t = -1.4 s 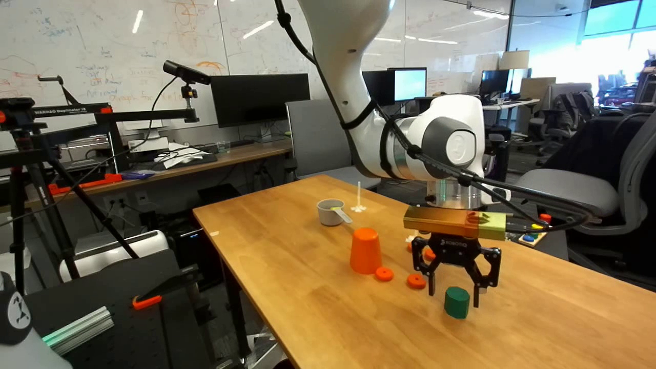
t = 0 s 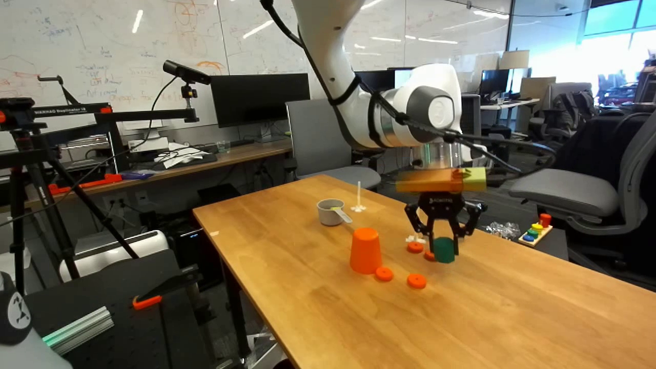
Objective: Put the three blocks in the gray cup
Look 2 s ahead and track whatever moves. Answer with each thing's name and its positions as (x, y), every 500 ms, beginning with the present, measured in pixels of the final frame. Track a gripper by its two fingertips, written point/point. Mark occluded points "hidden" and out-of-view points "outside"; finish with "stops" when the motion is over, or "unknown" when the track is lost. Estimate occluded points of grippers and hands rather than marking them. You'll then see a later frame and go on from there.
green cylinder block: (444, 249) (396, 205) (348, 162) (345, 179) (347, 191)
gripper: (455, 255)/(435, 253) (412, 166)/(396, 171) (352, 152)/(339, 157) (353, 178)/(340, 182) (356, 192)/(343, 196)

